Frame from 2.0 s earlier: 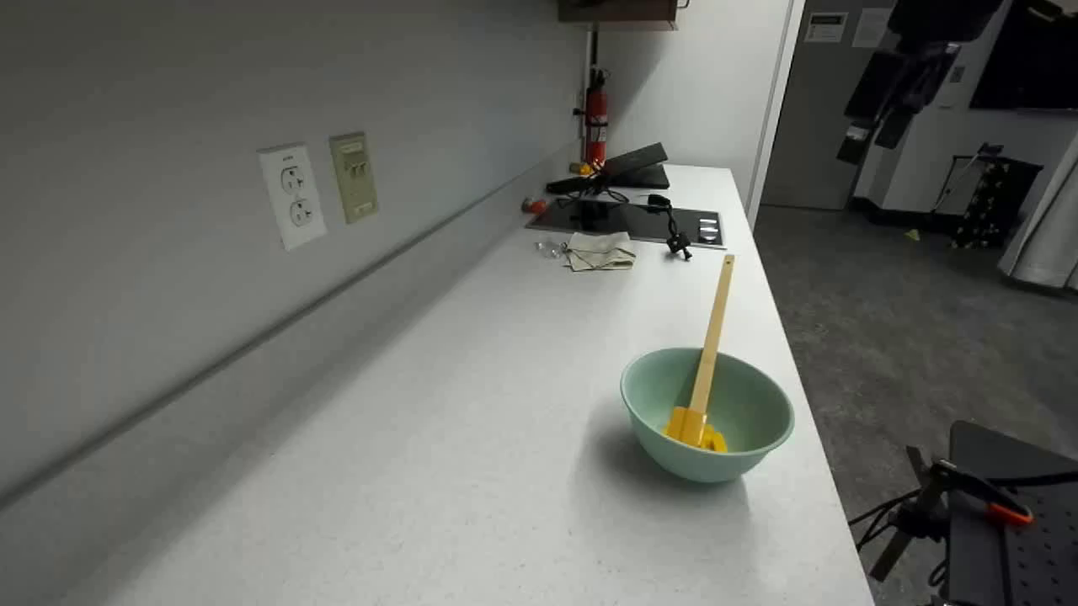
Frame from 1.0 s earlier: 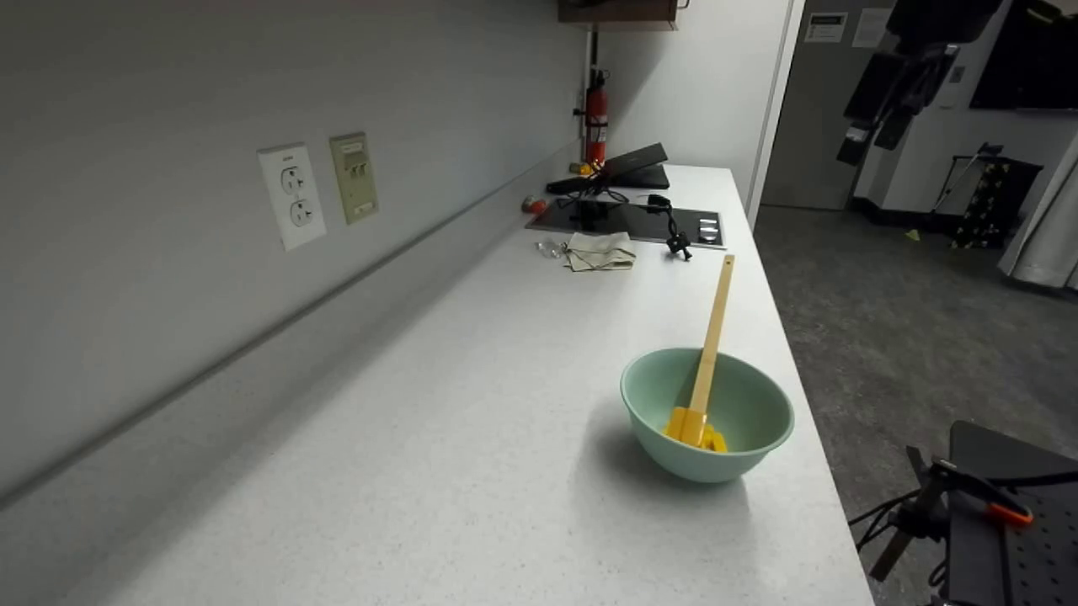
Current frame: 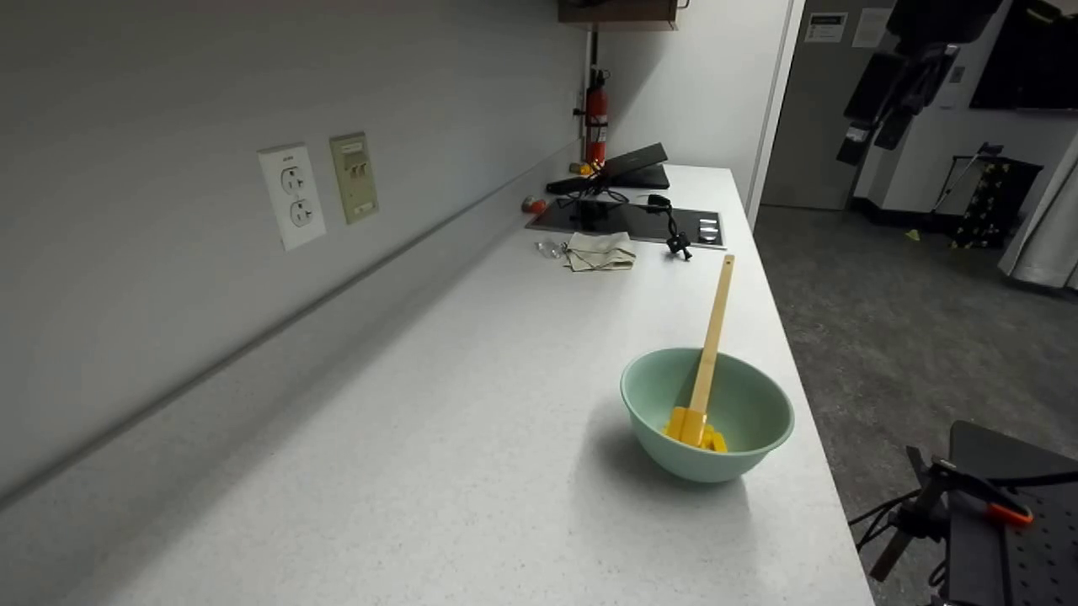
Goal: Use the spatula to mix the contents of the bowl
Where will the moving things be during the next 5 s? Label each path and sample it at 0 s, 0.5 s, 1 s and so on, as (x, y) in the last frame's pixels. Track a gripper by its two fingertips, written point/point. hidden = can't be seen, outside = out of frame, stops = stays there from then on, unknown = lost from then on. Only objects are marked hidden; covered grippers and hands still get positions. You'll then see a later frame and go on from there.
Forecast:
gripper: (884, 146)/(849, 161) (884, 148)/(848, 163) (884, 150)/(848, 165) (883, 151)/(846, 166) (798, 155)/(733, 172) (779, 160)/(710, 175) (785, 199)/(707, 209) (776, 216)/(698, 219) (759, 255)/(682, 257) (758, 263)/(682, 266) (757, 272)/(685, 275)

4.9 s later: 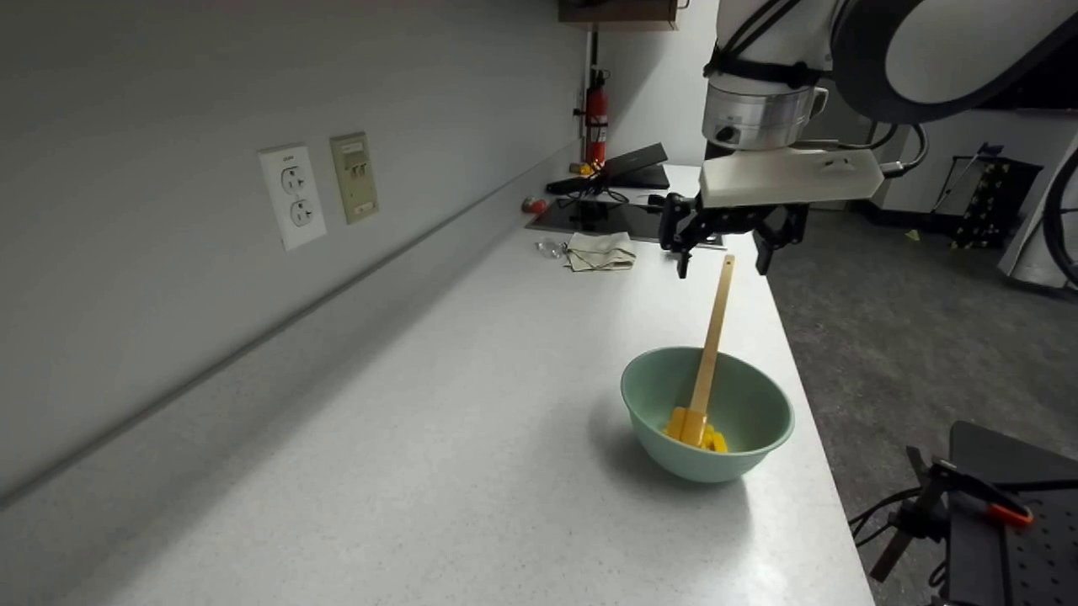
yellow spatula with wooden handle: (706, 364) (706, 364) (706, 364) (706, 364) (706, 364) (727, 371) (721, 352) (719, 322) (726, 309) (737, 320) (747, 340)
mint green bowl: (706, 414) (706, 414) (706, 414) (706, 414) (706, 414) (736, 425) (748, 427) stops
yellow food pieces: (697, 439) (697, 439) (697, 439) (697, 439) (697, 439) (718, 448) (733, 451) stops
gripper: (757, 270)/(685, 273) (759, 276)/(686, 278) (760, 282)/(688, 284) (755, 286)/(685, 285) (747, 304)/(693, 304) (726, 308)/(712, 308) (717, 285)/(704, 285) (714, 231)/(700, 230) (718, 221)/(703, 221) (721, 234)/(707, 235) (723, 241)/(709, 242)

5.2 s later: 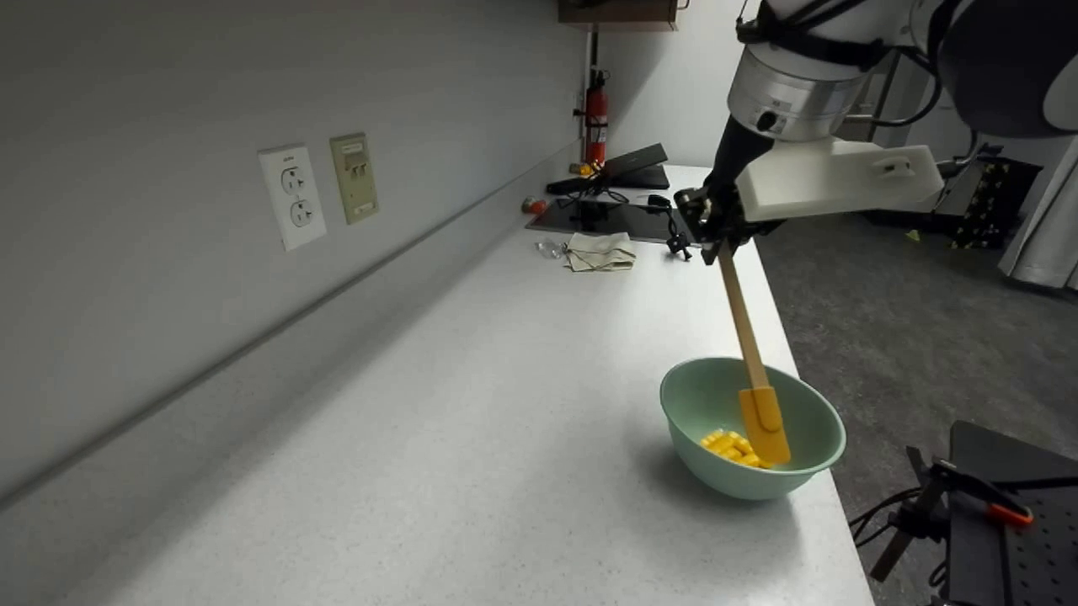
yellow spatula with wooden handle: (750, 350) (750, 382) (712, 362) (698, 336) (709, 357) (706, 351) (685, 326) (684, 289) (699, 289) (716, 319) (736, 379)
mint green bowl: (751, 428) (775, 438) (775, 438) (775, 438) (775, 438) (771, 436) (762, 434) (753, 433) (753, 433) (763, 440) (787, 458)
yellow food pieces: (738, 451) (753, 458) (753, 460) (753, 460) (753, 460) (749, 458) (741, 454) (733, 453) (733, 453) (742, 461) (763, 483)
gripper: (721, 254)/(707, 255) (714, 302)/(702, 305) (686, 281)/(674, 282) (673, 254)/(660, 255) (680, 271)/(668, 273) (681, 267)/(669, 269) (666, 252)/(653, 252) (674, 212)/(661, 211) (686, 214)/(674, 214) (696, 245)/(684, 246) (699, 298)/(687, 301)

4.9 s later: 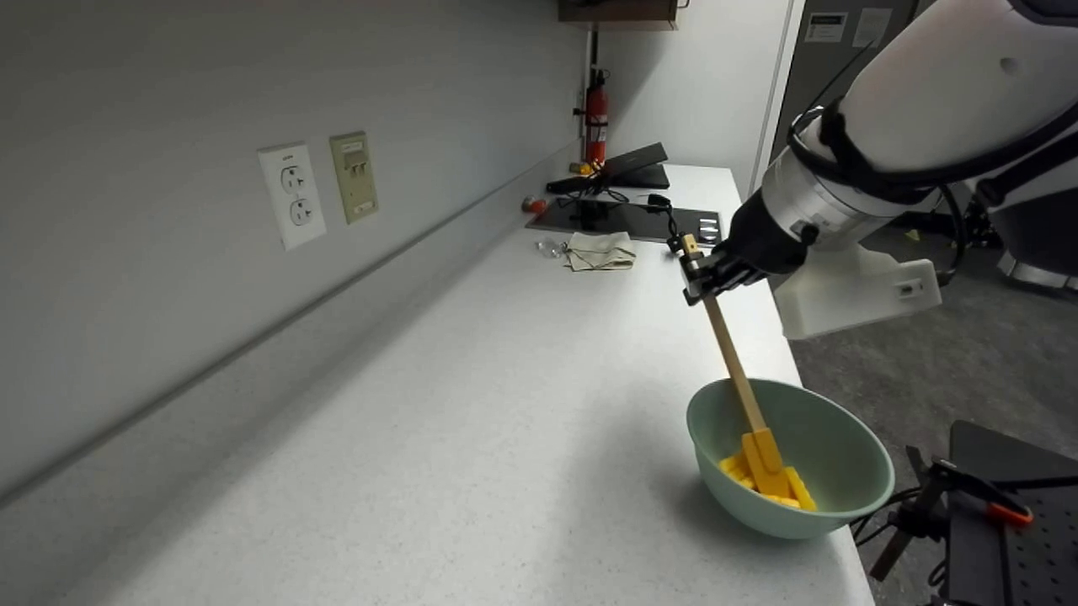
yellow spatula with wooden handle: (738, 379) (719, 371) (695, 351) (695, 341) (709, 364) (700, 358) (699, 353) (704, 356) (704, 364) (696, 342) (702, 341)
mint green bowl: (788, 458) (778, 457) (769, 455) (757, 453) stops
yellow food pieces: (765, 483) (753, 480) (747, 472) (741, 459) (743, 470) (742, 471) (741, 473) (743, 476) stops
gripper: (700, 296)/(688, 299) (685, 288)/(673, 290) (669, 265)/(657, 265) (672, 258)/(661, 259) (682, 283)/(670, 284) (673, 281)/(660, 281) (670, 266)/(658, 267) (678, 272)/(666, 274) (679, 283)/(667, 284) (670, 254)/(657, 255) (677, 259)/(664, 261)

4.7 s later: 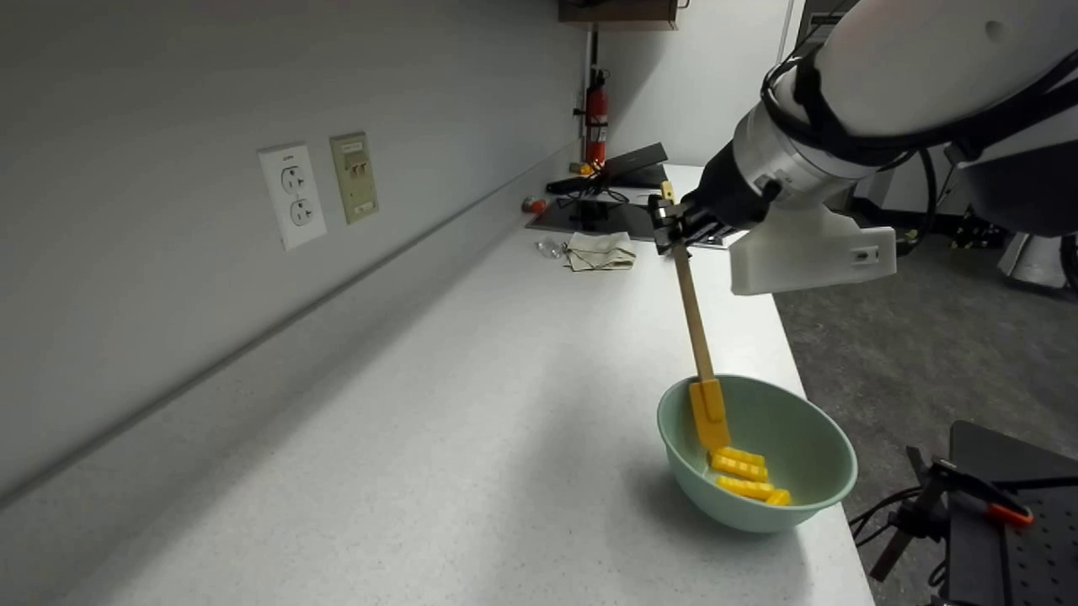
yellow spatula with wooden handle: (696, 327) (708, 353) (702, 355) (702, 356) (704, 365) (698, 371) (694, 362) (699, 366) (706, 379) (712, 391) (712, 392)
gripper: (671, 246)/(659, 247) (679, 274)/(667, 276) (674, 273)/(662, 275) (672, 269)/(660, 271) (674, 283)/(662, 285) (669, 290)/(656, 292) (663, 271)/(650, 272) (674, 286)/(662, 288) (696, 296)/(654, 304) (716, 297)/(651, 314) (735, 263)/(671, 287)

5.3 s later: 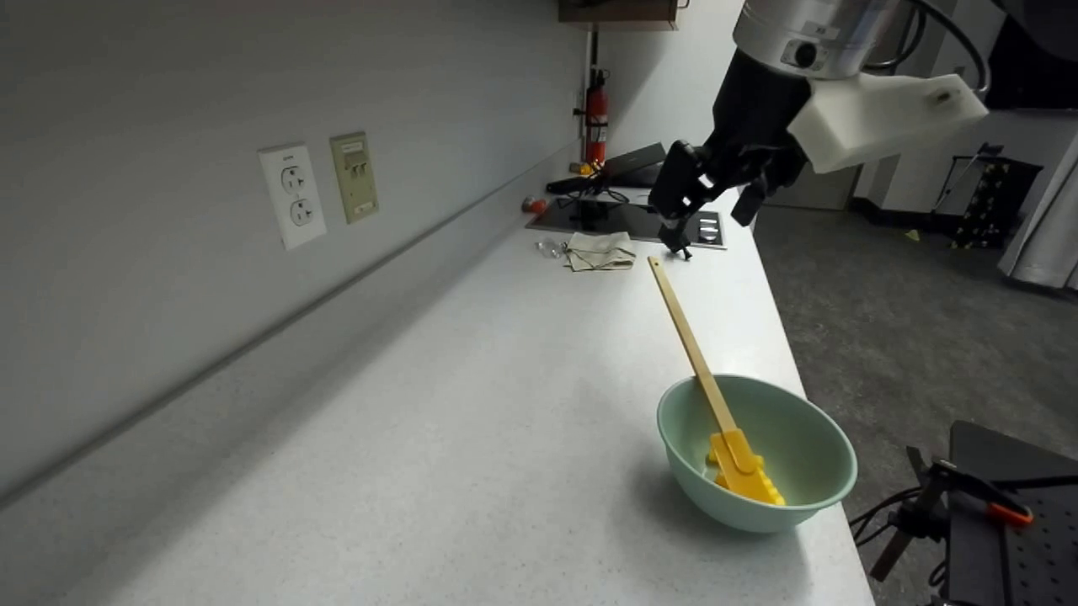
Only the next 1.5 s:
gripper: (735, 221)/(668, 241) (748, 191)/(674, 197) (762, 182)/(685, 182) (762, 182)/(685, 182)

